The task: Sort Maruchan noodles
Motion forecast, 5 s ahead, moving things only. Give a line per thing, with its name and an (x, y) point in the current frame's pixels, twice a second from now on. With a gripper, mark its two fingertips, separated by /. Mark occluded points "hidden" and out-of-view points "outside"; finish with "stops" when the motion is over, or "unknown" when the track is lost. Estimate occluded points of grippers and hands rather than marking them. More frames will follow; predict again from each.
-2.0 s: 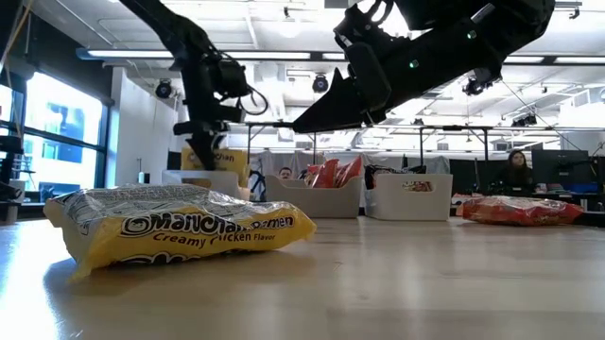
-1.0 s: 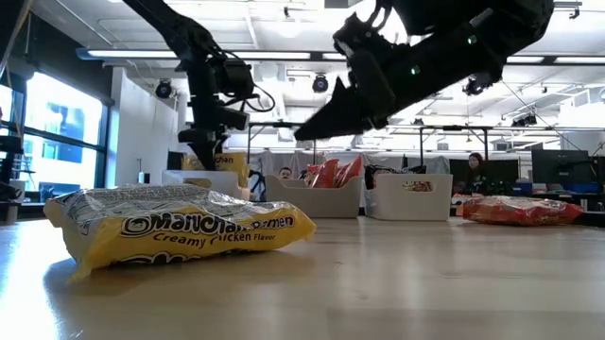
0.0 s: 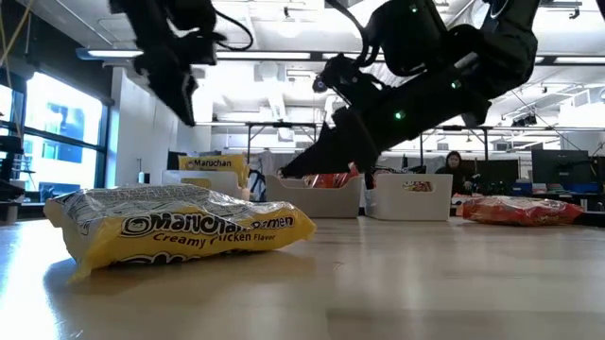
red Saucy Noods packet: (521, 211) (521, 211) (521, 211) (516, 211) (493, 212) (447, 215) (424, 215) (422, 215) (439, 217) (461, 218) (441, 216)
robot's left gripper: (193, 125)/(189, 124) (151, 150)/(146, 145) (214, 114)/(214, 113) (212, 113)/(212, 113) (214, 112)/(214, 111) (221, 116)/(219, 113) (275, 142)/(274, 135) (313, 186)/(315, 185) (352, 227)/(353, 226) (402, 195)/(401, 194) (339, 146)/(339, 146)
robot's right gripper: (284, 172)/(284, 172) (331, 171)/(331, 171) (494, 155)/(494, 155) (512, 183)/(512, 183) (506, 211)/(506, 211) (443, 203)/(443, 203) (421, 168)/(421, 168) (505, 177)/(524, 191) (470, 193)/(499, 214) (461, 201)/(492, 218) (444, 211)/(465, 221)

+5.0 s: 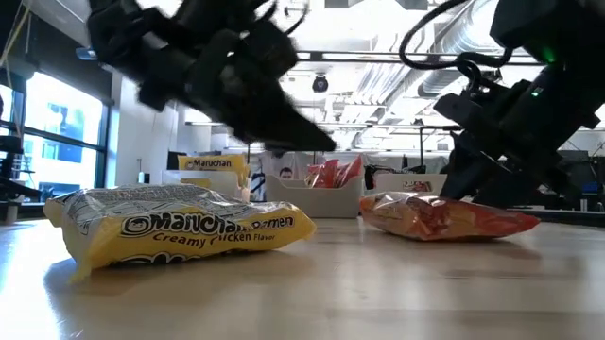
red Saucy Noods packet: (441, 216) (410, 217) (399, 217) (404, 216) (408, 215) (402, 210) (384, 199) (372, 196) (353, 189) (330, 172) (310, 151)
yellow creamy chicken ramen packet: (176, 227) (176, 227) (176, 227) (176, 227) (176, 227) (174, 226) (169, 226) (160, 226) (134, 225) (119, 225) (118, 225)
robot's left gripper: (339, 146)/(339, 146) (316, 170)/(316, 164) (321, 197)/(326, 181) (351, 225)/(358, 210) (360, 217)/(360, 216) (368, 188)/(368, 188) (373, 157)/(373, 157) (371, 136)/(371, 136) (370, 141)/(370, 141) (324, 101)/(324, 101) (261, 109)/(259, 105)
robot's right gripper: (444, 211)/(465, 221) (418, 193)/(419, 193) (387, 156)/(387, 156) (387, 159)/(390, 162) (427, 198)/(440, 205) (437, 208)/(441, 225) (420, 166)/(424, 198) (393, 166)/(395, 199) (361, 180)/(360, 201) (357, 173)/(356, 180) (331, 143)/(331, 148)

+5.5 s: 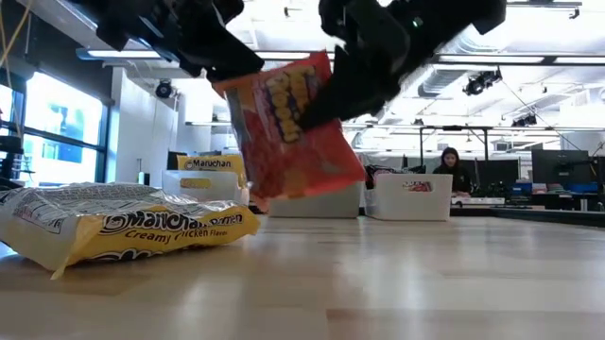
red Saucy Noods packet: (290, 130) (290, 127) (288, 126) (285, 127) (299, 104) (313, 84) (315, 76) (312, 65) (310, 103) (310, 143) (309, 160)
robot's left gripper: (272, 84)/(263, 67) (277, 93)/(264, 78) (273, 101)/(265, 95) (268, 108)/(260, 102) (283, 82)/(276, 75) (295, 61)/(290, 53) (295, 60)/(288, 49) (255, 43)/(247, 30) (222, 84)/(219, 78) stops
robot's right gripper: (303, 126)/(305, 128) (298, 119)/(299, 121) (296, 117)/(298, 120) (330, 82)/(332, 92) (340, 65)/(343, 91) (314, 56)/(321, 84) (309, 59)/(311, 68) (302, 31)/(303, 36) (308, 101)/(311, 103) (304, 150)/(308, 151) (306, 157)/(311, 158)

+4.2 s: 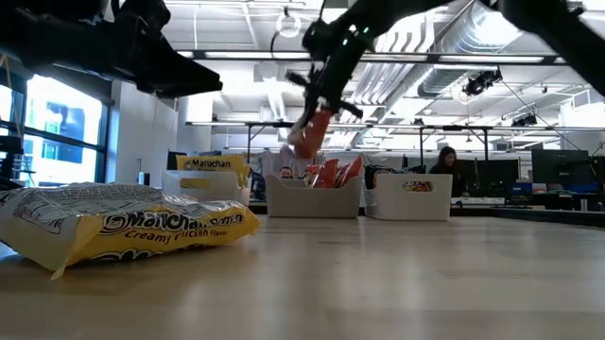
red Saucy Noods packet: (310, 133) (310, 150) (310, 163) (315, 166) (313, 176) (311, 182) (308, 186) stops
robot's left gripper: (223, 85)/(220, 79) (222, 88)/(219, 81) (222, 88)/(219, 81) (222, 88)/(219, 81) (221, 89)/(218, 82) (221, 89)/(218, 82) (221, 89)/(218, 82) (221, 89)/(219, 82) (221, 93)/(217, 85) (220, 96)/(216, 89) (219, 98)/(217, 91)
robot's right gripper: (304, 129)/(308, 131) (303, 157)/(307, 159) (307, 151)/(311, 153) (313, 156)/(318, 156) (310, 167)/(314, 168) (307, 177)/(311, 178) (298, 175)/(311, 177) (307, 133)/(316, 134) (295, 104)/(295, 104) (291, 124)/(291, 124) (372, 143)/(372, 143)

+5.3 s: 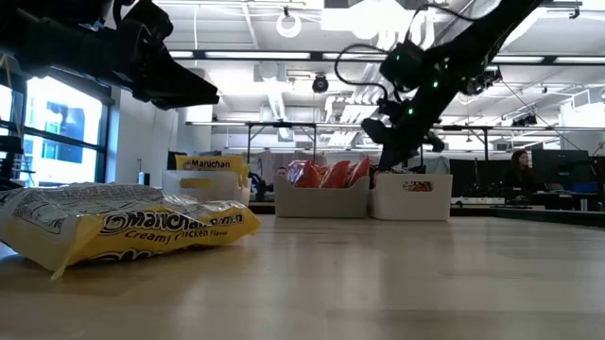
red Saucy Noods packet: (305, 186) (293, 186) (286, 186) (284, 186) (282, 186) (282, 186) (282, 186) (282, 186) (282, 186) hidden hidden
grey plastic bin: (321, 198) (311, 198) (306, 198) stops
black Fire Noodles packet: hidden hidden hidden hidden hidden hidden hidden (178, 208) (237, 188) (257, 154) (254, 149)
robot's left gripper: (219, 99)/(217, 92) (219, 98)/(217, 91) (219, 99)/(217, 92) (208, 121)/(203, 113) (163, 150)/(162, 147) (142, 176)/(147, 171) (120, 205)/(124, 201) (119, 222)/(118, 222) (201, 163)/(201, 163) (225, 122)/(225, 122) (224, 112)/(223, 112)
robot's right gripper: (379, 170)/(379, 170) (364, 184)/(364, 184) (347, 164)/(347, 164) (358, 126)/(358, 126) (378, 87)/(378, 87) (379, 79)/(379, 79) (379, 78)/(379, 78) (379, 77)/(379, 77) (374, 68)/(375, 77) (310, 89)/(309, 100) (263, 101)/(259, 124)

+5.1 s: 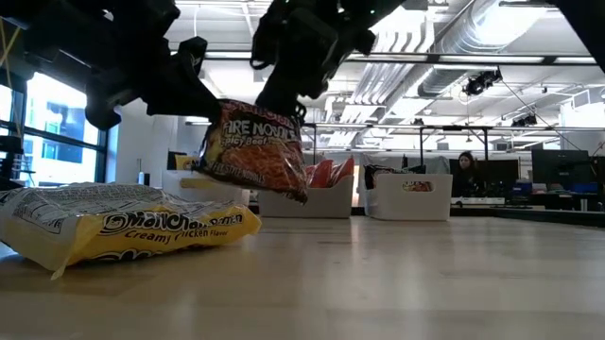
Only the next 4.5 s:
black Fire Noodles packet: (253, 148) (247, 154) (255, 153) (311, 103) (366, 107) (384, 132) (387, 153) (391, 174) (394, 184) (395, 185)
robot's left gripper: (224, 112)/(224, 112) (226, 111)/(224, 112) (229, 110)/(226, 113) (218, 102)/(216, 101) (216, 100)/(213, 97) (218, 104)/(216, 100) (221, 113)/(221, 111) (222, 119)/(222, 117) stops
robot's right gripper: (261, 104)/(256, 130) (265, 137)/(265, 152) (272, 137)/(271, 143) (320, 79)/(318, 84) (377, 99)/(376, 99) (397, 117)/(397, 117) (398, 132)/(398, 134) (408, 168)/(408, 169) (410, 179)/(409, 178) (405, 162)/(405, 159)

